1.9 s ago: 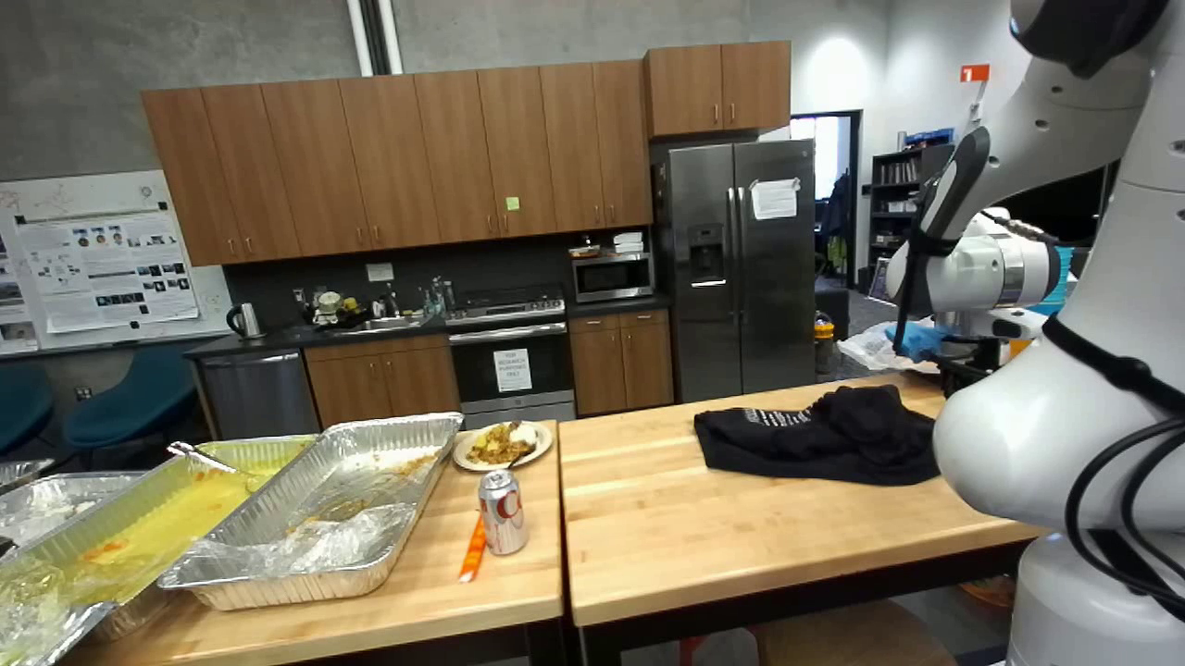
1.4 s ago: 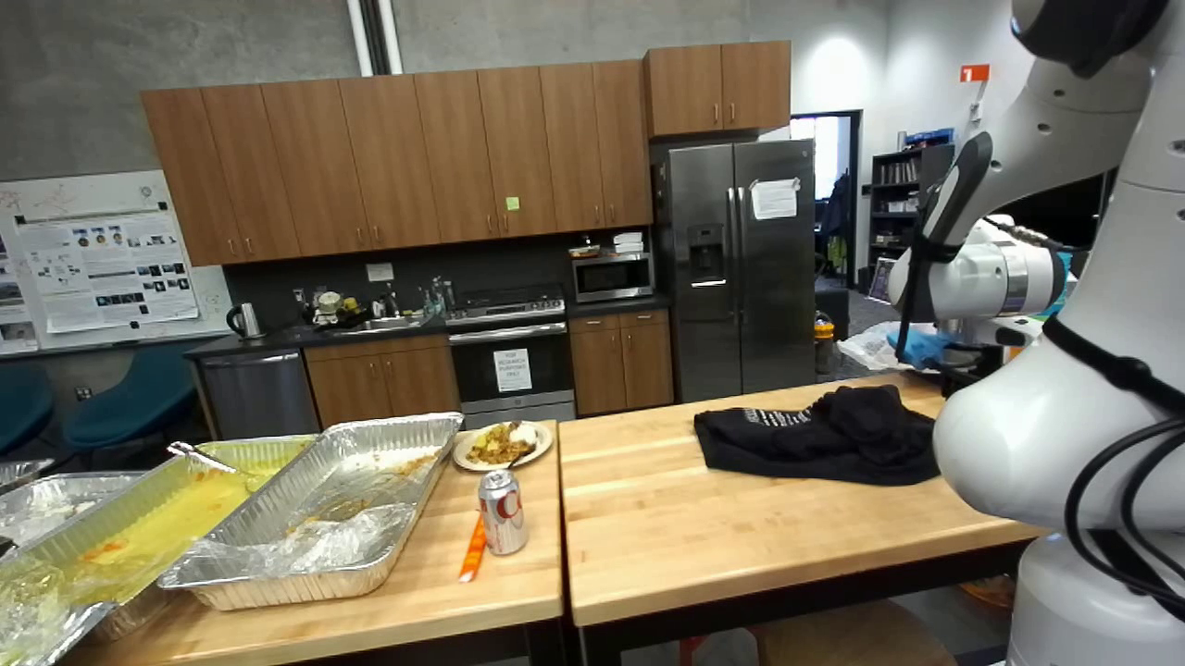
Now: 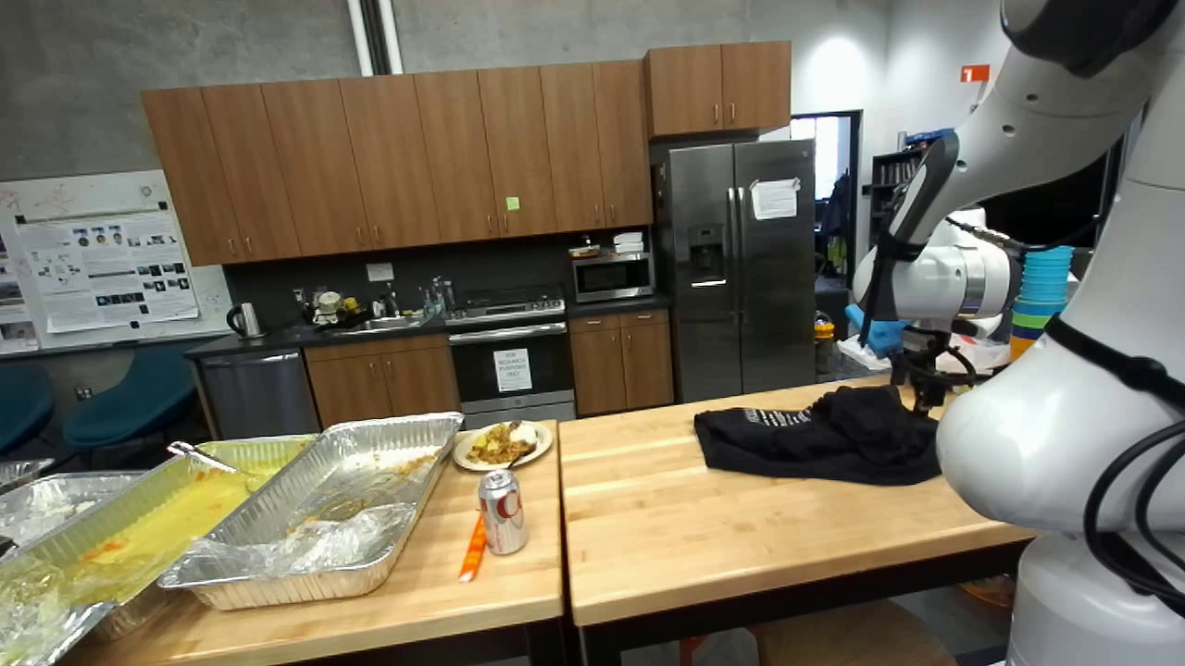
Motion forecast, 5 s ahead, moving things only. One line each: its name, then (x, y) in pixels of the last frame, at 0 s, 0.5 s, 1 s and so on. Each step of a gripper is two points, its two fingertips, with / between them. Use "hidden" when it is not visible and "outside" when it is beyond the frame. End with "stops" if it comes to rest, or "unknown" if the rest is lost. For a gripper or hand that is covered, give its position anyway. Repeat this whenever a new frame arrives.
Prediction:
gripper: (918, 420)/(897, 390) (916, 407)/(898, 376) (893, 394)/(868, 367) (889, 374)/(853, 351) (877, 383)/(838, 366) (878, 398)/(836, 386) (870, 406)/(827, 396) (858, 412)/(835, 406) (843, 381)/(841, 380) (872, 351)/(871, 349) (904, 333)/(903, 332)

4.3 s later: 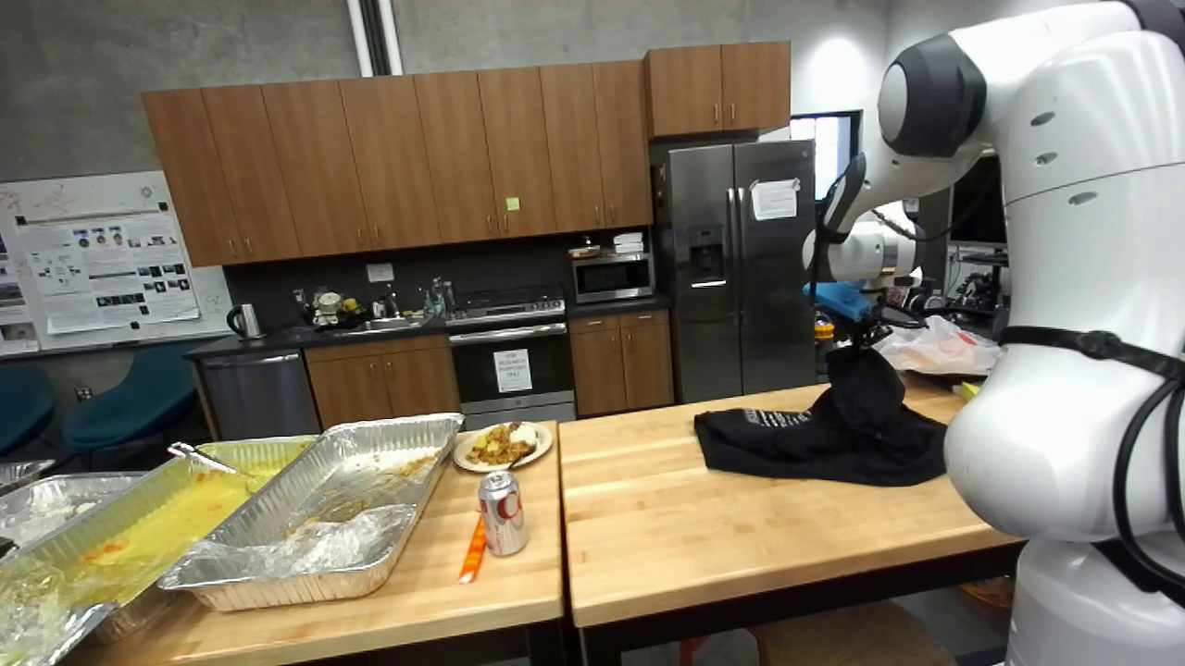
gripper: (860, 359)/(858, 357) (895, 338)/(894, 337) (928, 329)/(928, 327) (969, 346)/(968, 342) (965, 334)/(962, 318) (903, 318)/(889, 294) (877, 354)/(853, 332) (878, 390)/(846, 368) (867, 405)/(833, 381) (869, 425)/(835, 402) (862, 435)/(828, 411)

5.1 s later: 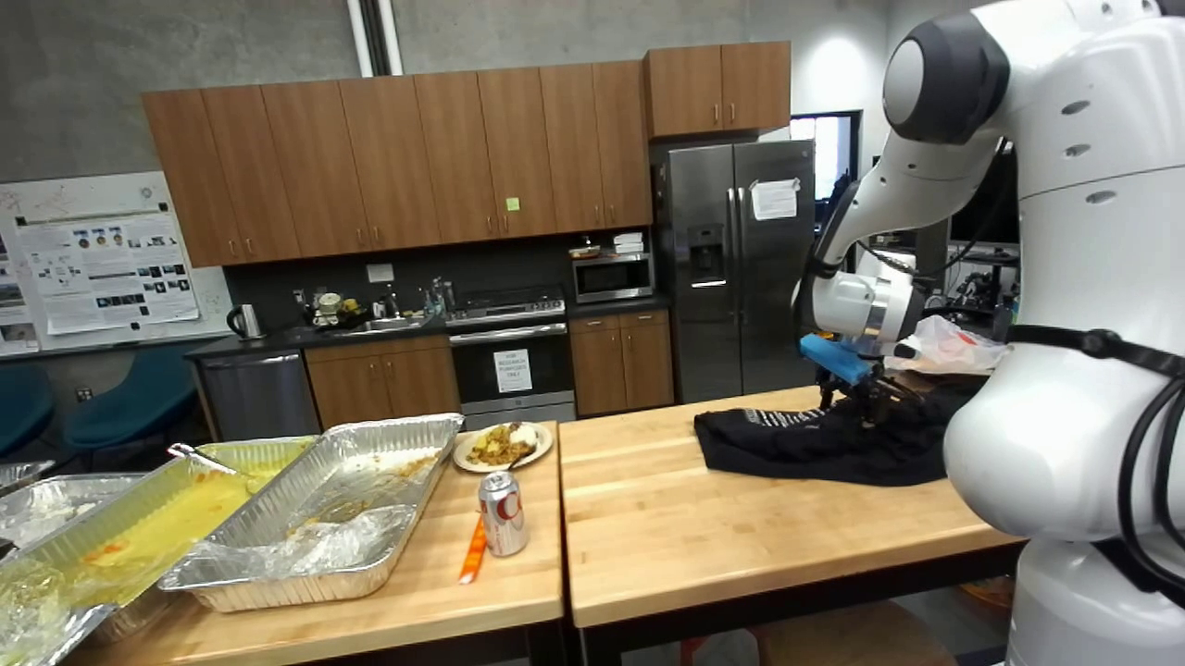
gripper: (858, 437)/(825, 412) (855, 446)/(822, 422) (846, 447)/(829, 435) (835, 415)/(833, 413) (832, 377)/(831, 375) (823, 344)/(822, 342) (819, 333)/(818, 332) (835, 337)/(836, 335) (855, 355)/(859, 346) (850, 342)/(845, 322) (846, 353)/(822, 334)

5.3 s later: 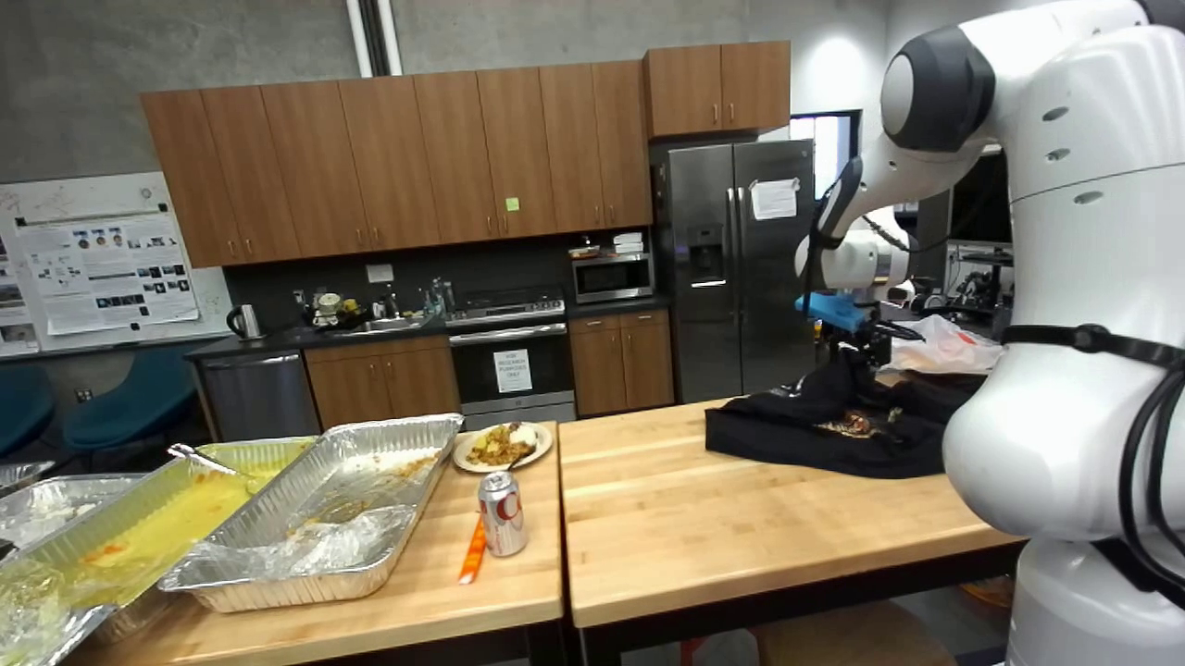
gripper: (868, 380)/(834, 363) (871, 386)/(836, 369) (869, 386)/(834, 368) (851, 383)/(820, 362) (843, 391)/(812, 371) (844, 399)/(812, 381) (854, 402)/(821, 386) (842, 395)/(810, 379) (833, 401)/(801, 384) (830, 401)/(807, 390) (817, 391)/(813, 389)

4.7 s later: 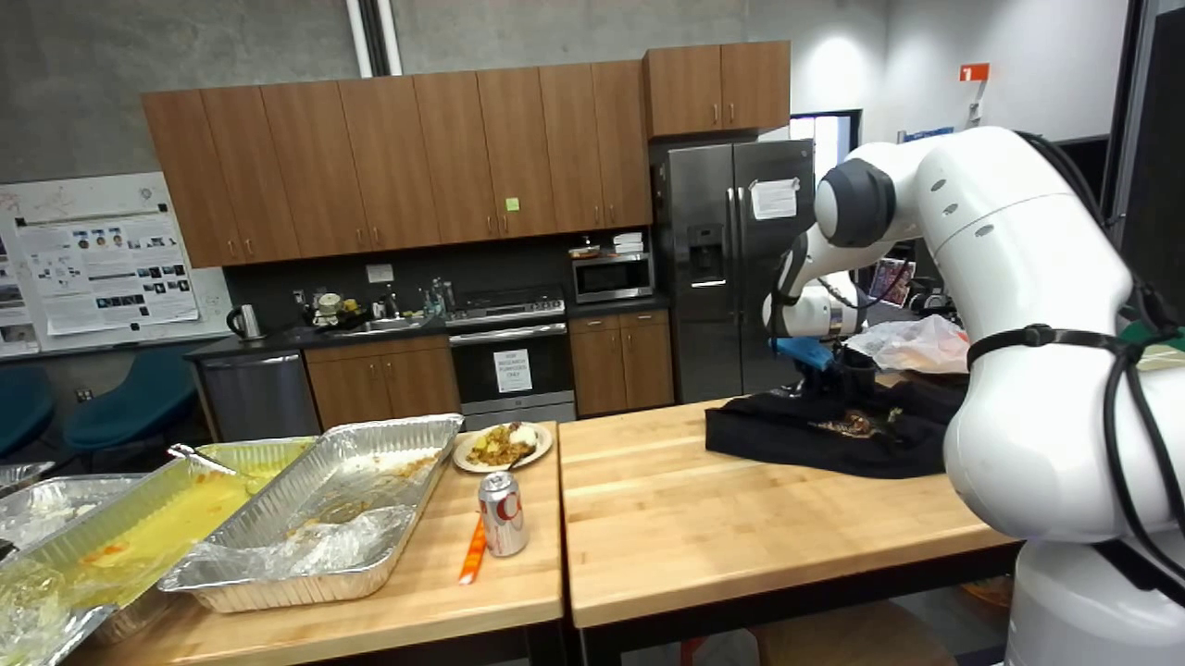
gripper: (823, 397)/(810, 390) (815, 388)/(812, 386) (823, 363)/(803, 353) (850, 370)/(815, 355) (851, 376)/(815, 360) (853, 394)/(816, 379) (852, 406)/(815, 392) (846, 413)/(817, 403) (833, 413)/(827, 410) (822, 393)/(820, 393) (804, 357)/(802, 356)

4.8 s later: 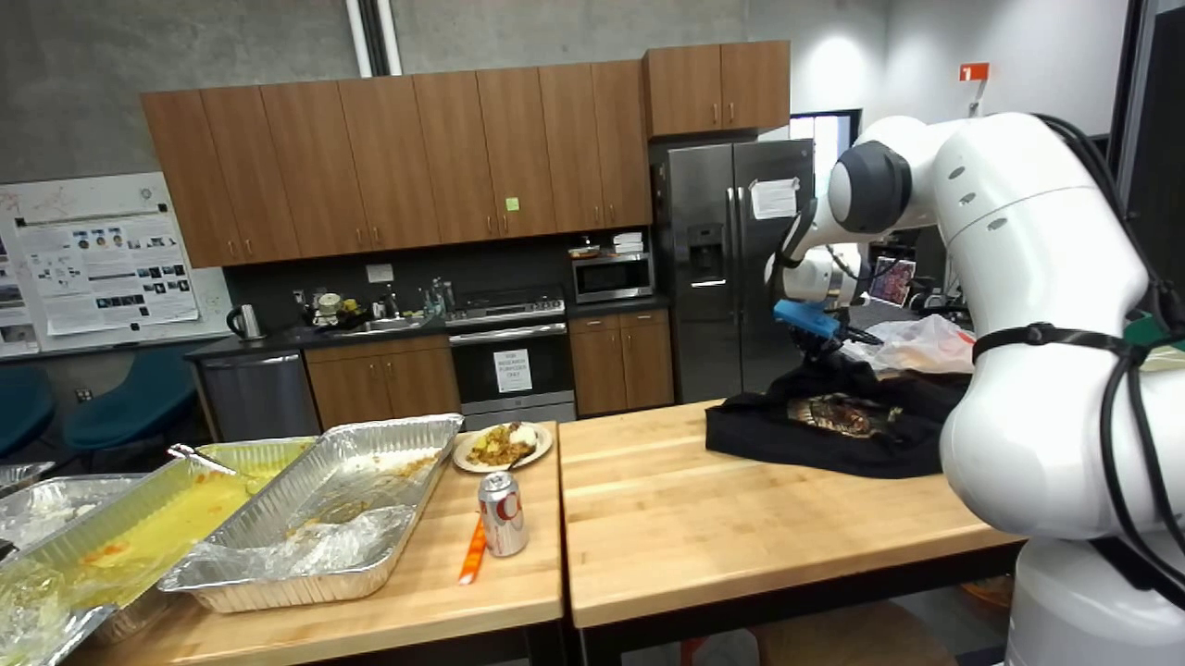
gripper: (809, 369)/(808, 368) (800, 351)/(799, 350) (799, 344)/(798, 343) (794, 331)/(793, 330) (794, 362)/(785, 354) (803, 369)/(782, 356) (792, 363)/(765, 351) (809, 382)/(779, 373) (821, 383)/(789, 373) (801, 379)/(774, 366) (764, 384)/(748, 366)

